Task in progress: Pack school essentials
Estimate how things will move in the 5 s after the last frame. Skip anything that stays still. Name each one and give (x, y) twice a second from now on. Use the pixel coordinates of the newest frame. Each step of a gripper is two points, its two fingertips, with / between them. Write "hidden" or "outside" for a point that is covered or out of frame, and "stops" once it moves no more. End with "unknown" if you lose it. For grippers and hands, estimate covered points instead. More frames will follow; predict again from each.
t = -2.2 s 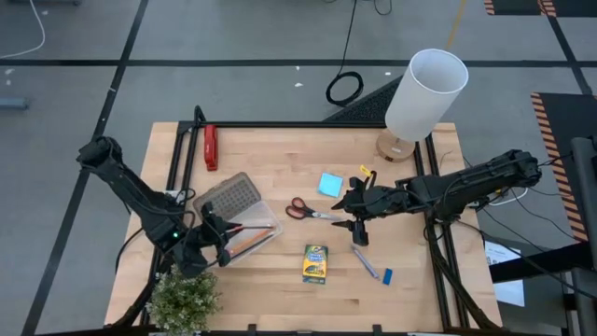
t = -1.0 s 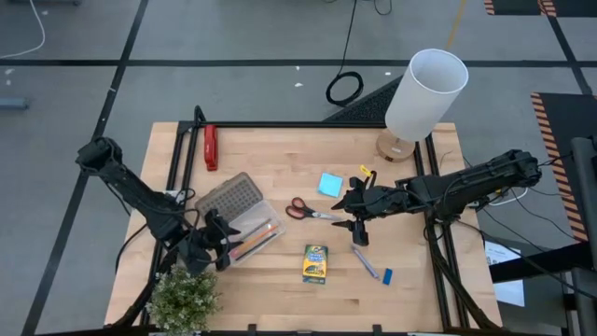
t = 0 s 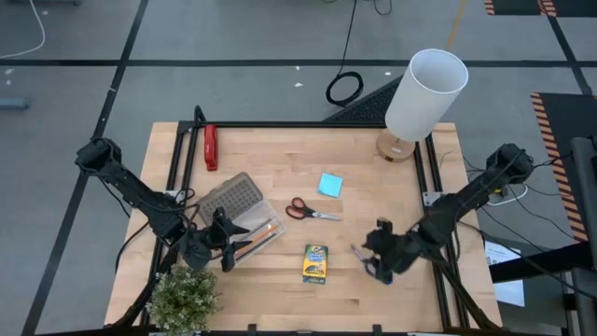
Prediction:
lavender pen: (365, 261) (365, 261) (365, 261) (364, 262) (364, 263) (363, 261) (350, 256) (327, 238) (320, 231) (318, 227) (316, 225)
robot's left gripper: (250, 232)/(253, 242) (252, 233)/(254, 243) (252, 233)/(254, 243) (252, 233)/(254, 243) (252, 233)/(254, 243) (252, 231)/(254, 241) (258, 232)/(259, 243) (275, 224)/(276, 245) (287, 213)/(289, 235) (302, 213)/(306, 235) (319, 217)/(320, 233)
robot's right gripper: (362, 260)/(363, 247) (366, 269)/(368, 256) (370, 275)/(372, 263) (369, 270)/(371, 261) (371, 265)/(372, 262) (369, 263)/(369, 261) (352, 257)/(352, 254) (328, 237)/(328, 234) (312, 235)/(311, 231) (313, 220)/(313, 217) (314, 224)/(314, 220)

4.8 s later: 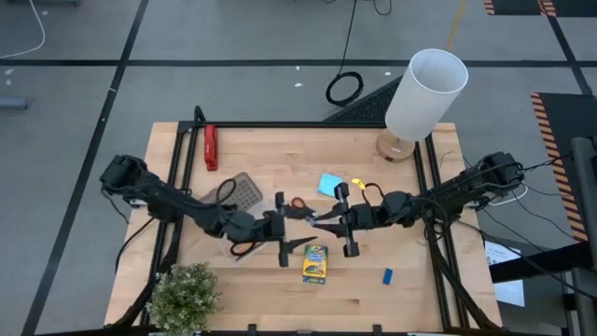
lavender pen: (316, 225) (316, 225) (316, 225) (303, 223) (281, 221) (260, 218) (253, 222) (254, 230) (256, 237) (260, 240) (261, 240)
robot's left gripper: (315, 217)/(317, 237) (321, 222)/(320, 234) (321, 226)/(320, 230) (316, 229)/(316, 234) (289, 224)/(289, 228) (243, 222)/(244, 225) (242, 237)/(243, 240) (239, 243)/(240, 246) (239, 244)/(242, 249) (242, 240)/(244, 244) (257, 234)/(259, 239)
robot's right gripper: (314, 224)/(313, 220) (314, 224)/(314, 220) (314, 224)/(314, 220) (318, 230)/(316, 217) (340, 228)/(337, 211) (346, 227)/(343, 212) (346, 227)/(343, 212) (346, 228)/(343, 212) (346, 228)/(343, 212) (346, 228)/(343, 212) (344, 223)/(343, 208)

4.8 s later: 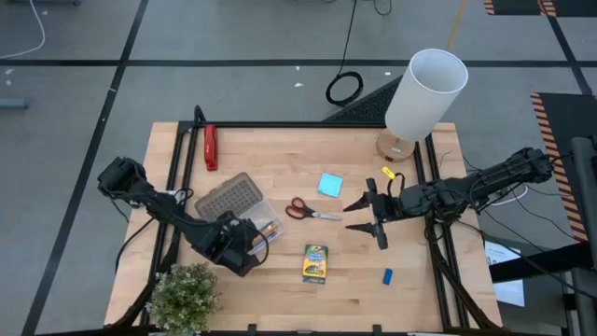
robot's left gripper: (250, 234)/(253, 239) (262, 232)/(265, 237) (268, 243)/(269, 248) (272, 246)/(273, 251) (271, 259)/(272, 265) (273, 261)/(274, 267) (282, 248)/(283, 254) (287, 247)/(288, 253) stops
robot's right gripper: (346, 226)/(344, 211) (337, 225)/(336, 211) (327, 223)/(327, 210) (320, 225)/(319, 213) (322, 228)/(321, 216) (328, 226)/(329, 214) (332, 219)/(333, 208) (329, 222)/(331, 211) (330, 221)/(331, 215) stops

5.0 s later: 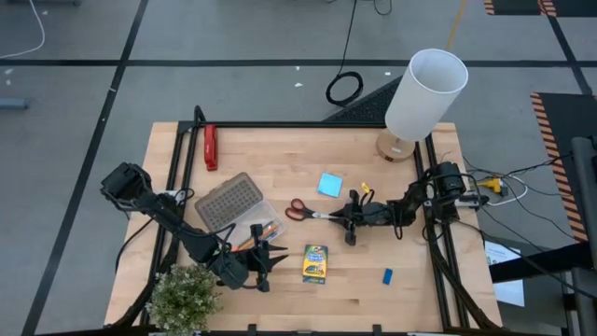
red-handled scissors: (309, 213) (312, 210) (312, 208) (312, 209) (311, 210) (311, 212) (298, 217) (283, 224) (257, 230) (242, 227) (238, 226)
robot's left gripper: (288, 249)/(289, 255) (288, 250)/(288, 256) (285, 247)/(285, 255) (287, 220)/(286, 233) (295, 209)/(293, 219) (294, 214)/(294, 216) (287, 217)/(287, 218) (270, 230)/(270, 232) (245, 236)/(245, 238) (229, 233)/(230, 235) (232, 225)/(233, 227)
robot's right gripper: (329, 220)/(329, 218) (330, 215)/(330, 213) (332, 214)/(332, 211) (333, 213)/(333, 210) (332, 214)/(332, 212) (332, 215)/(332, 213) (332, 216)/(332, 205) (339, 213)/(338, 199) stops

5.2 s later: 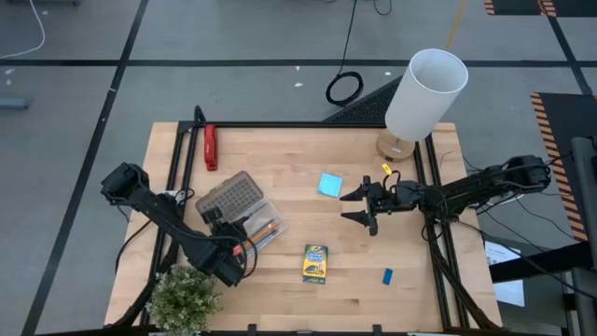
robot's left gripper: (233, 226)/(234, 228) (235, 224)/(238, 231) (228, 223)/(231, 229) (233, 228)/(233, 228) (240, 227)/(240, 227) (257, 228)/(257, 230) (264, 235)/(264, 236) (265, 235)/(266, 237) (273, 240)/(273, 242) (274, 240)/(275, 242) (278, 240)/(278, 242)
robot's right gripper: (340, 213)/(339, 199) (340, 214)/(339, 200) (340, 214)/(339, 200) (340, 214)/(339, 200) (340, 214)/(339, 200) (339, 214)/(341, 200) (343, 227)/(344, 212) (360, 259)/(361, 245) (388, 285)/(385, 271) (394, 286)/(384, 272) (393, 285)/(385, 276)

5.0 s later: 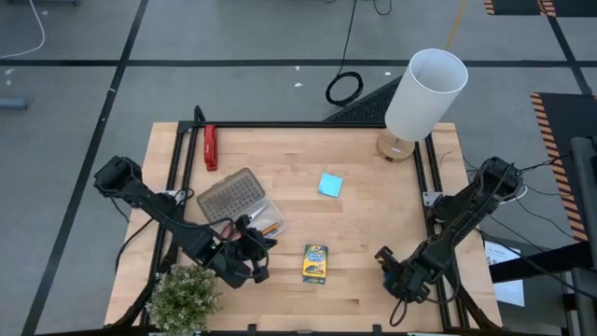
blue eraser: (387, 276) (386, 278) (374, 281) (362, 280) (355, 278) (350, 280) (347, 281) (342, 279) (336, 272) (320, 255) hidden
robot's left gripper: (277, 240)/(278, 242) (280, 242)/(281, 243) (295, 262)/(296, 264) (305, 266)/(305, 270) (330, 275)/(328, 288) (340, 281)/(337, 291) (344, 283)/(340, 292) (343, 280)/(340, 288) (341, 283)/(340, 285) (320, 257)/(320, 258) (280, 217)/(281, 219)
robot's right gripper: (393, 285)/(385, 276) (388, 286)/(385, 282) (374, 288)/(372, 285) (363, 284)/(361, 280) (356, 282)/(354, 278) (350, 285)/(348, 281) (347, 287)/(345, 283) (341, 284)/(340, 280) (343, 286)/(339, 278) (363, 267)/(354, 243) (370, 252)/(364, 229)

